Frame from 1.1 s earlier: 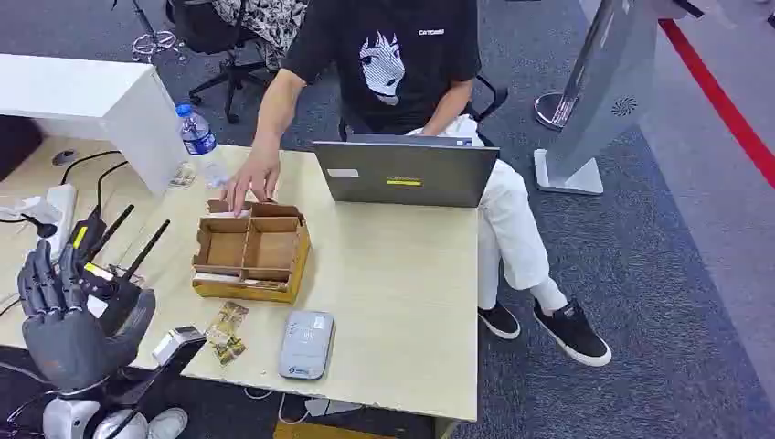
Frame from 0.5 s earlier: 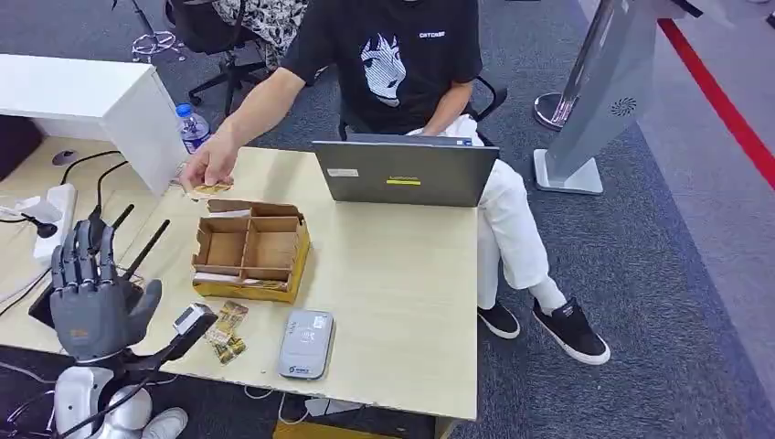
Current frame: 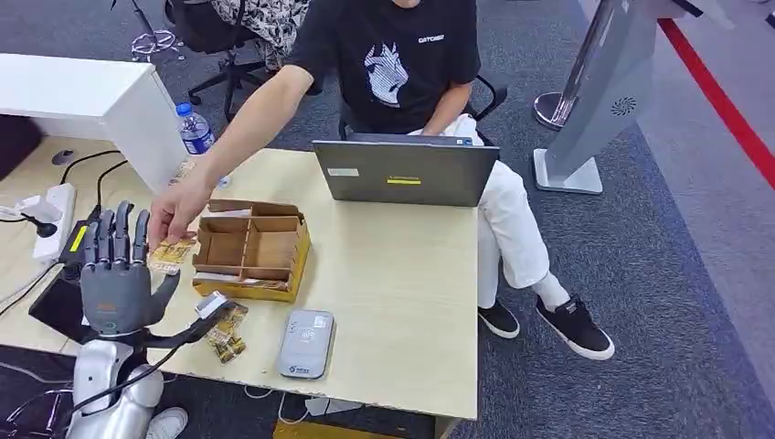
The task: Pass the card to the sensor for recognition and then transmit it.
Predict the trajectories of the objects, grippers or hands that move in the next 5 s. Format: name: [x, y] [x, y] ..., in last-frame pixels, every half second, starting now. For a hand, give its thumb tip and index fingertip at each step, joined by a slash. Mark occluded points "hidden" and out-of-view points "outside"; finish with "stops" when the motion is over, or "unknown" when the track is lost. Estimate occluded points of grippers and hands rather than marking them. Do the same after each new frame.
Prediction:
yellow patterned card: [171, 255] [178, 252] [176, 249] [197, 269] [258, 306] [277, 323] [294, 326] [306, 324] [292, 303] [256, 277] [200, 266]
yellow patterned card: [183, 175] [183, 175] [183, 175] [183, 175] [183, 174] [187, 179] [201, 216] [214, 254] [216, 286] hidden [230, 315]
grey robot hand: [174, 272]/[144, 212] [179, 264]/[165, 240] [180, 260]/[172, 247] [199, 274]/[194, 265] [253, 312]/[249, 302] [274, 327]/[271, 316] [289, 331]/[287, 319] [299, 330]/[299, 318] [287, 311]/[286, 299] [251, 285]/[244, 274] [206, 270]/[197, 255]
human hand reaching over the table (left): [173, 240]/[155, 249] [177, 243]/[159, 243] [244, 140]/[237, 153] [218, 126]/[211, 133] [194, 162]/[183, 166] [196, 171]/[184, 175] [205, 209]/[192, 213] [213, 249]/[199, 255] [223, 275]/[206, 291] [245, 229]/[223, 256] [217, 249]/[205, 253]

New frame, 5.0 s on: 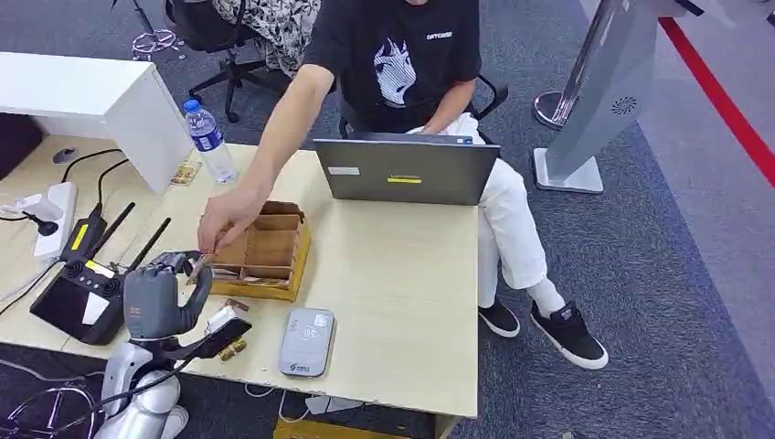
yellow patterned card: [200, 266] [247, 174] [278, 147] [284, 163] [295, 164] [305, 170] stops
thin pale card: [262, 283] [262, 283] [262, 283] [262, 283] [262, 283] [262, 283] [262, 283] [260, 270] [258, 250] [252, 226] [238, 196]
grey robot hand: [206, 270]/[197, 255] [216, 280]/[189, 233] [241, 299]/[224, 237] [255, 303]/[256, 246] [249, 291]/[259, 236] [257, 292]/[268, 237] [266, 297]/[279, 242] [266, 286]/[277, 241] [259, 262]/[267, 236] [252, 236]/[257, 221] [246, 216]/[251, 195]
human hand reaching over the table (left): [217, 249]/[205, 253] [253, 165]/[244, 172] [274, 142]/[272, 153] [272, 158]/[272, 168] [281, 159]/[281, 168] [293, 164]/[290, 172] [297, 165]/[294, 174] [291, 163]/[289, 173] [279, 159]/[279, 169] [254, 169]/[248, 178] [223, 183]/[209, 190]

